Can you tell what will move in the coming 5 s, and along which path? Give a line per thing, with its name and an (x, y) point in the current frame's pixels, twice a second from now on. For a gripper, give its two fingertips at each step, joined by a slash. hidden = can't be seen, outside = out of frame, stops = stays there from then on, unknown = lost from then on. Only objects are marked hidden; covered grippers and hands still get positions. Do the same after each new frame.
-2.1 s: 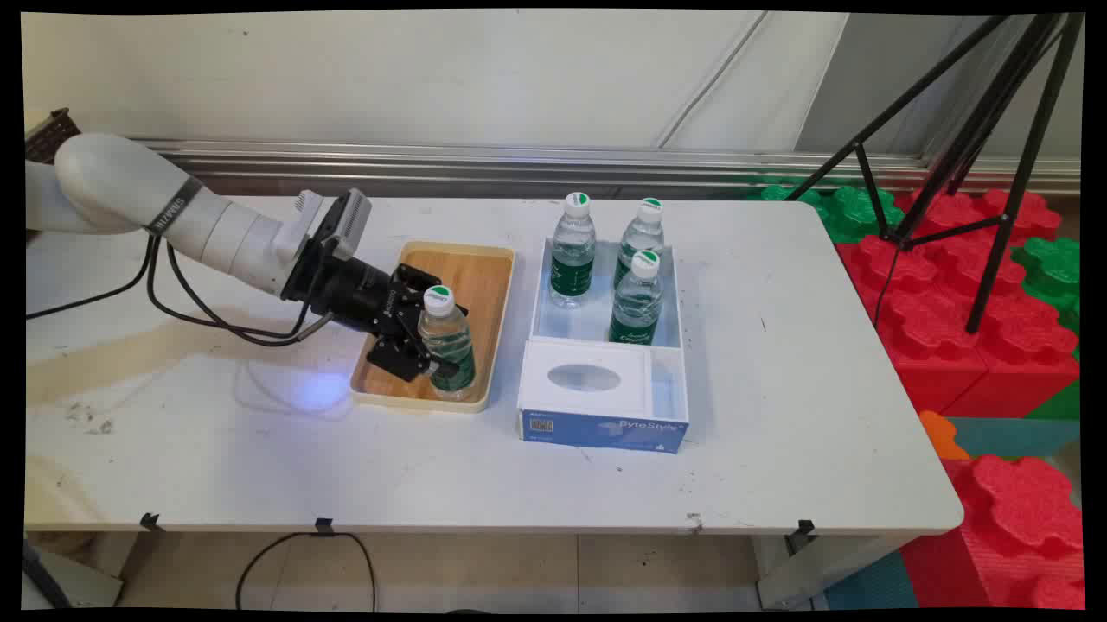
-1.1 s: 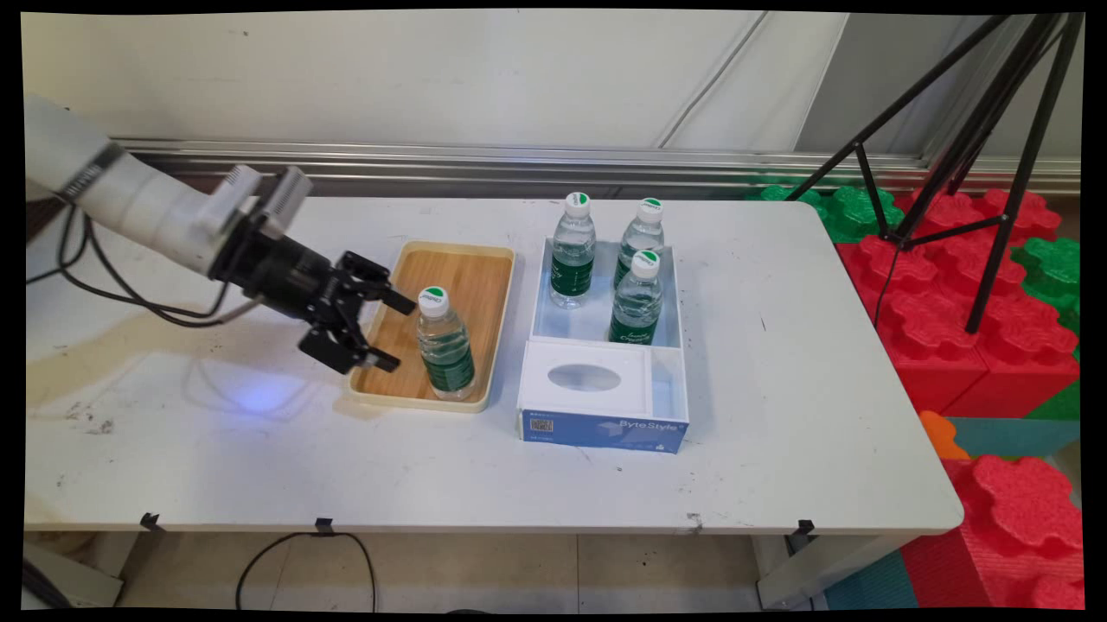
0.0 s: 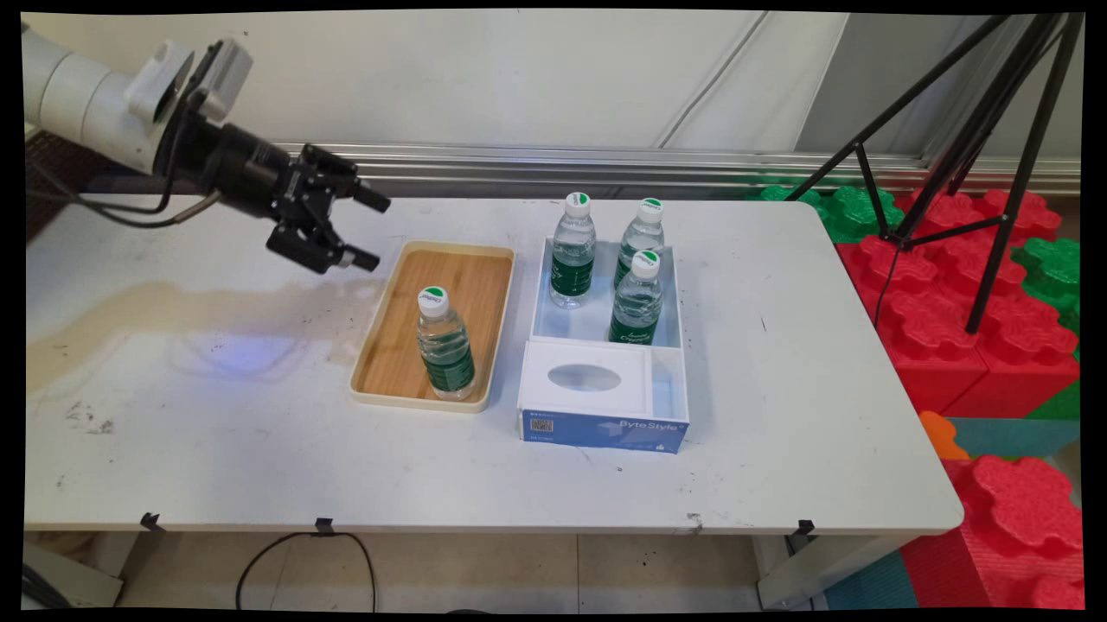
water bottle with green label: (573, 252) (573, 252) (573, 252) (573, 252) (573, 252) (573, 252) (574, 252) (577, 251) (579, 250) (582, 248) (591, 239)
black robot gripper: (377, 263)/(387, 206) (412, 260)/(418, 204) (446, 256)/(449, 202) (481, 254)/(480, 201) (515, 255)/(512, 203) (550, 255)/(545, 206) (572, 257)/(566, 208) (576, 263)/(572, 212) (585, 267)/(580, 219) (594, 265)/(589, 226) (605, 256)/(599, 219)

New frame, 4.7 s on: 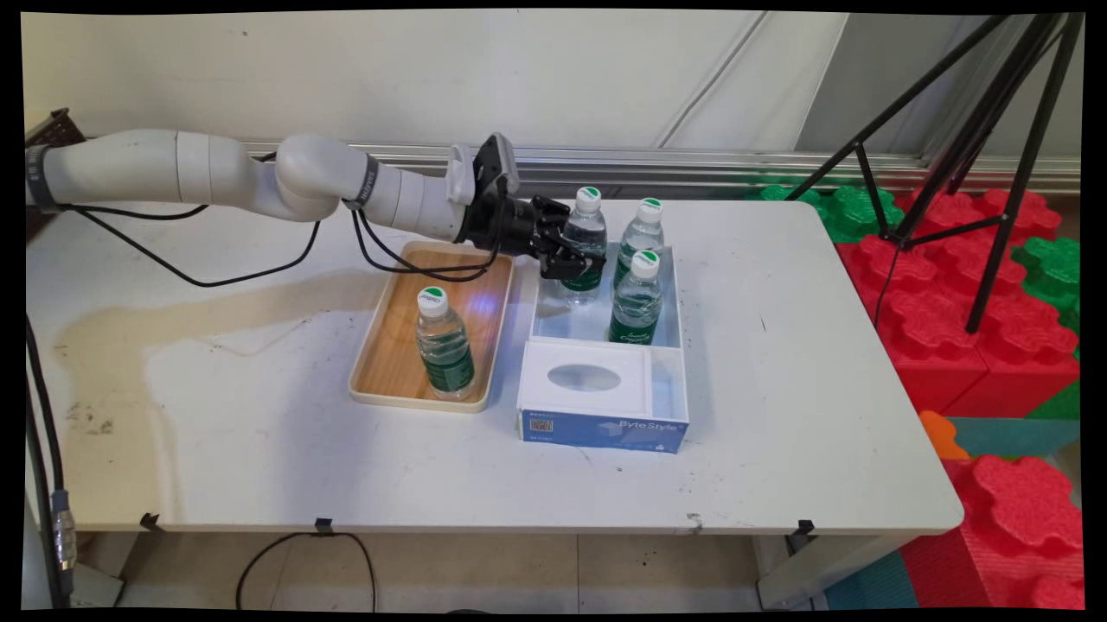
water bottle with green label: (583, 247) (597, 232) (596, 210) (576, 190) (535, 183) (497, 187) (485, 200) (473, 212) (473, 218) (476, 223) (483, 228)
black robot gripper: (598, 264)/(593, 230) (610, 249)/(605, 210) (606, 229)/(601, 187) (583, 210)/(580, 168) (539, 203)/(540, 162) (501, 208)/(503, 167) (489, 219)/(491, 179) (476, 231)/(480, 191) (478, 236)/(480, 196) (481, 240)/(483, 201) (489, 246)/(490, 206)

